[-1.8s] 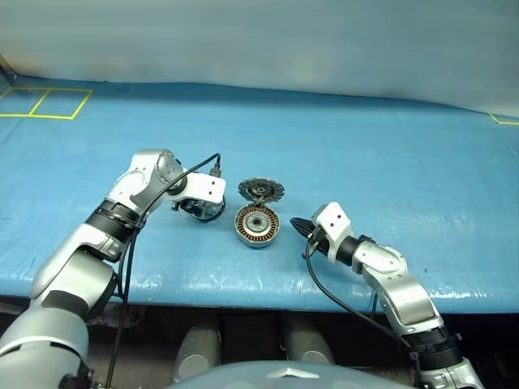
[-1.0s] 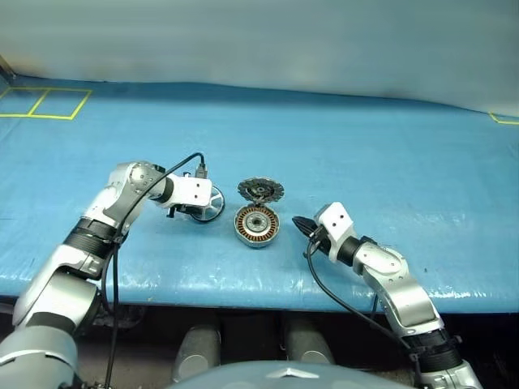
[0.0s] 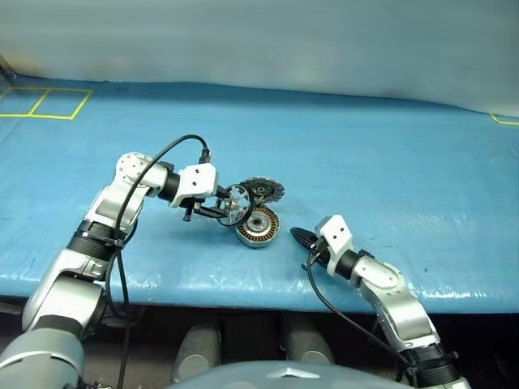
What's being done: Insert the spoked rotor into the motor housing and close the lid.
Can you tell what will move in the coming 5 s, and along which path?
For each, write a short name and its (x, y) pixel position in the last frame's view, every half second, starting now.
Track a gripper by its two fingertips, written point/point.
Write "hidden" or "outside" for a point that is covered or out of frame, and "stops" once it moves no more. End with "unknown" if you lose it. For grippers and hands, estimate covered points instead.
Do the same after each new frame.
spoked rotor: (235, 205) (245, 211) (251, 215) (254, 218) stops
left gripper: (227, 215)/(230, 195) (237, 220)/(240, 201) (243, 224)/(247, 205) (245, 230)/(252, 203) (248, 230)/(255, 199) (246, 230)/(253, 198) (240, 233)/(242, 200) (241, 237)/(237, 205) (241, 236)/(234, 205) stops
right gripper: (289, 230)/(293, 228) (290, 234)/(293, 231) (291, 236)/(294, 234) (291, 237)/(294, 235) (291, 238)/(294, 236) (294, 234)/(297, 232) (289, 219)/(292, 216) (263, 207)/(266, 203) (247, 211)/(250, 207) (242, 216)/(246, 211) (242, 219)/(248, 210)

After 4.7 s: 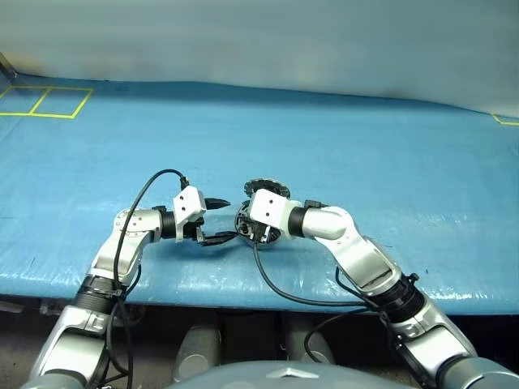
right gripper: (241, 217)/(245, 212) (244, 220)/(250, 209) (246, 222)/(255, 206) (248, 222)/(259, 204) (249, 223)/(261, 206) (250, 224)/(263, 207) (251, 222)/(261, 209) (249, 211)/(256, 202) (250, 215)/(261, 203) (251, 219)/(267, 205) (252, 221)/(272, 205)

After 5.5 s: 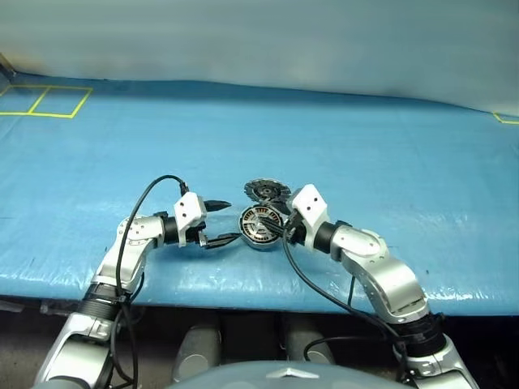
round metal housing lid: (267, 191) (267, 191) (267, 192) (264, 207) (261, 221) stops
left gripper: (242, 234)/(232, 204) (241, 230)/(229, 200) (241, 231)/(229, 203) (238, 228)/(225, 200) (236, 224)/(221, 197) (237, 224)/(224, 196) (238, 225)/(225, 197) (240, 228)/(227, 200) (239, 228)/(226, 201) (239, 229)/(224, 202) (237, 230)/(222, 204)
right gripper: (259, 219)/(269, 203) (310, 210)/(313, 207) (278, 156)/(282, 152) (263, 186)/(268, 183) (252, 212)/(257, 209) (257, 219)/(262, 216) (249, 220)/(257, 215) (240, 226)/(264, 205) (243, 224)/(265, 205) (247, 222)/(267, 206) (245, 220)/(266, 205)

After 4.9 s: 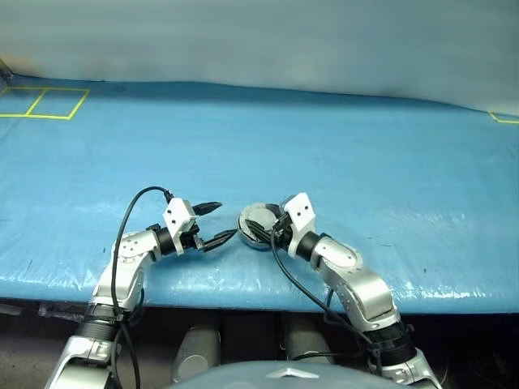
round motor housing: (260, 228) (260, 227) (260, 226) (260, 227) (261, 228) (262, 230) (263, 230) (262, 230) (259, 230) (263, 216) (270, 194)
round metal housing lid: (261, 222) (260, 222) (260, 223) (260, 224) (261, 224) (262, 226) (263, 227) (262, 226) (259, 226) (263, 212) (270, 190)
left gripper: (238, 229)/(222, 204) (236, 231)/(220, 205) (240, 225)/(227, 206) (244, 216)/(239, 211) (246, 216)/(244, 214) (246, 216)/(243, 214) (246, 216)/(243, 214) (245, 216)/(243, 214) (244, 216)/(242, 214) (245, 207)/(243, 208) (246, 194)/(243, 200)
right gripper: (245, 220)/(266, 205) (243, 220)/(264, 205) (242, 221)/(265, 206) (243, 222)/(265, 206) (244, 223)/(266, 207) (245, 222)/(271, 204) (269, 222)/(281, 225) (271, 224)/(277, 235) (271, 230)/(276, 239) (277, 217)/(280, 228) (285, 197)/(287, 210)

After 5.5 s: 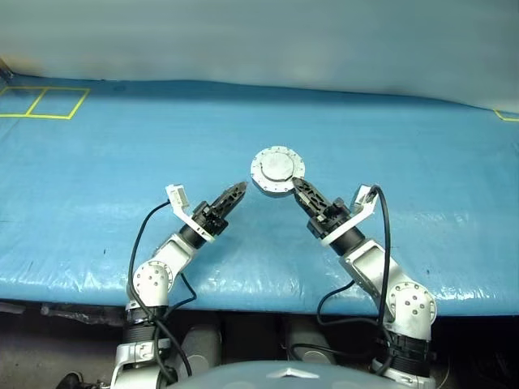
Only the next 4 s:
round motor housing: (277, 173) (269, 181) (261, 190) (253, 199) (230, 188) (209, 169) (199, 169) stops
round metal housing lid: (277, 169) (269, 178) (261, 187) (253, 197) (230, 186) (209, 165) (199, 165) stops
left gripper: (247, 182)/(244, 191) (250, 180)/(247, 191) (255, 182)/(251, 195) (260, 184)/(255, 199) (232, 171)/(229, 186) (211, 149)/(209, 166) (189, 165)/(187, 174) (251, 196)/(222, 176) (257, 216)/(236, 191)
right gripper: (293, 177)/(294, 191) (285, 184)/(287, 198) (277, 191)/(280, 205) (270, 199)/(274, 211) (282, 188)/(286, 202) (286, 188)/(289, 201) (292, 189)/(299, 198) (305, 199)/(330, 189) (306, 212)/(332, 192)

